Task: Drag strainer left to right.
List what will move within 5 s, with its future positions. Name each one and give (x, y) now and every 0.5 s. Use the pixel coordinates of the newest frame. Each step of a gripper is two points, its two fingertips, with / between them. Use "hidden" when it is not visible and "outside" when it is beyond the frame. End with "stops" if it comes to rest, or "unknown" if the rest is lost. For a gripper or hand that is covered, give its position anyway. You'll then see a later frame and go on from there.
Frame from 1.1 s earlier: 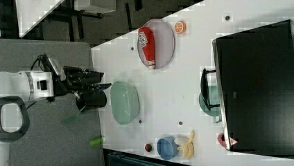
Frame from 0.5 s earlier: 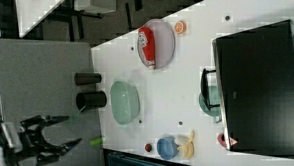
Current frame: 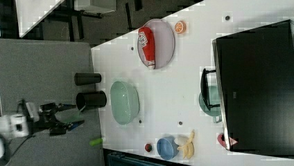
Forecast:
green oval strainer: (124, 102) (124, 102) (124, 102) (124, 102) (127, 103) (130, 104) (135, 104) (146, 100) (156, 96) (165, 97) (173, 97)
black two-finger gripper: (76, 106)/(85, 121) (93, 105)/(99, 120) (111, 104)/(114, 120) (128, 102)/(129, 119) (131, 100)/(133, 118) (134, 97)/(136, 117) (139, 94)/(142, 114) (152, 89)/(153, 110) (164, 85)/(165, 107) (175, 85)/(176, 107) (187, 84)/(187, 107)

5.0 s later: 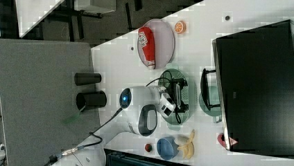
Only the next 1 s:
black two-finger gripper: (187, 84)/(188, 107) (155, 90)/(159, 111) (124, 95)/(132, 115)

